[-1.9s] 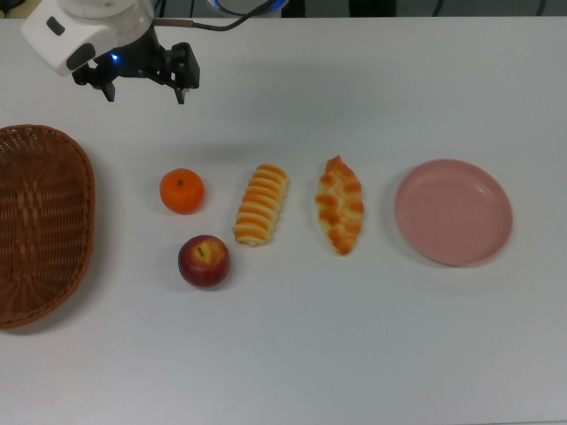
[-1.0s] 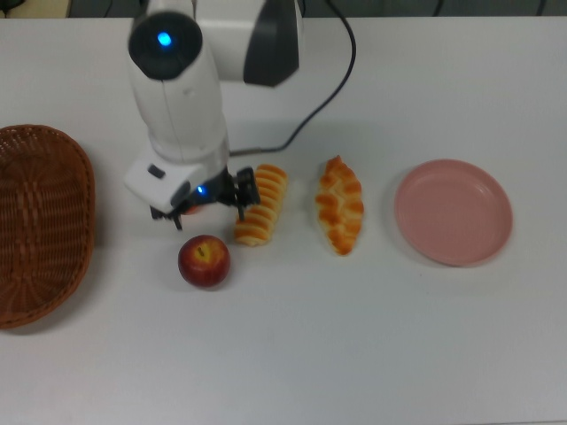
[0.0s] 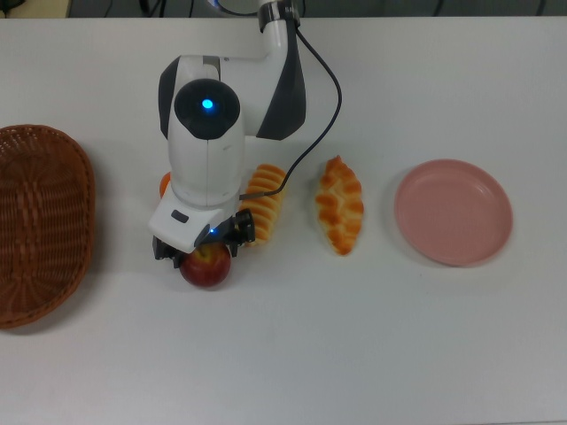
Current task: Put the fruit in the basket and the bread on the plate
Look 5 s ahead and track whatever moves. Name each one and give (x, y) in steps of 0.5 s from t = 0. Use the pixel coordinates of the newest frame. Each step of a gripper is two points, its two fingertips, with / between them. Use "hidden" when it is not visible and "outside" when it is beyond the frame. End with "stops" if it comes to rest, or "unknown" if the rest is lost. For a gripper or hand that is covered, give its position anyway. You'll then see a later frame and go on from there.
red apple: (206, 261) (204, 264) (85, 222) (0, 195) (9, 202) stops
striped bread roll: (260, 205) (260, 205) (260, 205) (260, 205) (260, 205) (260, 205) (260, 205) (260, 205) (261, 205) (274, 203) (319, 195)
gripper: (177, 264)/(230, 254) (176, 265)/(228, 261) (63, 216)/(122, 227) outside/(22, 201) outside/(38, 208) outside/(48, 203) (147, 208)/(205, 208) (241, 215)/(293, 207) (247, 219)/(285, 213) (258, 219)/(270, 216) (284, 217)/(294, 216)

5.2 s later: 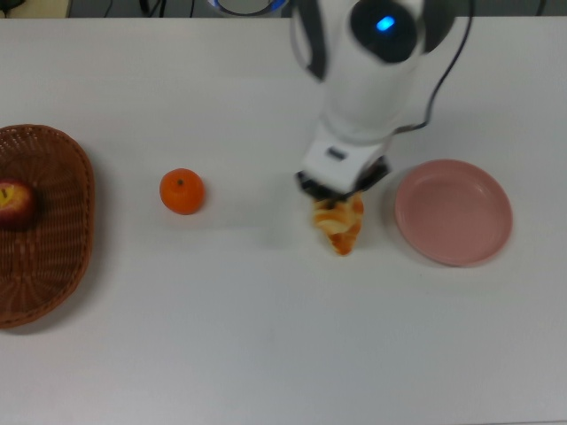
orange: (182, 191) (182, 191) (182, 191) (182, 191) (182, 191) (182, 191) hidden (180, 194) (182, 203) (21, 201) (28, 230)
striped bread roll: (336, 192) (455, 186) (453, 220) stops
gripper: (329, 206)/(339, 203) (459, 197)/(467, 193) (452, 218)/(468, 212) (404, 208)/(456, 200) (221, 176)/(275, 168) (153, 172)/(204, 162) (148, 179)/(196, 167) (152, 199)/(199, 187) (150, 201)/(194, 196) outside/(49, 207) (21, 232)/(69, 239)

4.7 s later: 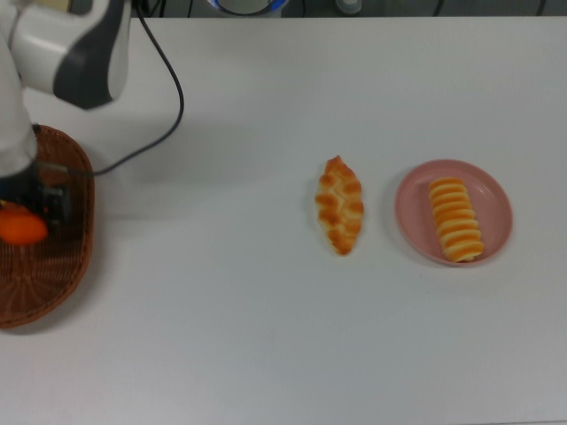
orange: (22, 221) (32, 237) (40, 249) stops
pointed braided bread: (339, 205) (339, 205) (339, 205) (339, 205) (339, 205) (339, 205) (343, 204) (377, 207) (453, 216) (444, 219) (433, 222)
gripper: outside/(48, 226) (13, 229)/(68, 238) outside/(58, 229) (162, 209)/(220, 206) (292, 196)/(341, 183) (324, 198)/(359, 186) (333, 196)/(346, 192) (356, 190)/(369, 187) (447, 207)/(460, 203) (435, 209)/(448, 205) (414, 212)/(434, 206)

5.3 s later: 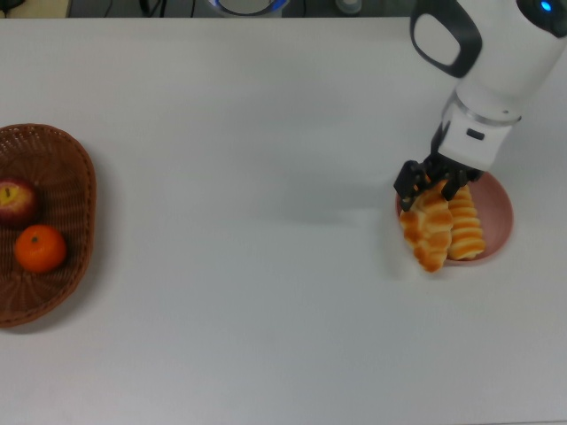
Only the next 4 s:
gripper: (407, 208)/(444, 198) (334, 142)/(392, 140) (185, 110)/(251, 115) (105, 101)/(170, 107) (93, 105)/(156, 113) (87, 108)/(149, 117) (89, 109)/(151, 117) (95, 113)/(157, 121) (99, 116)/(161, 123)

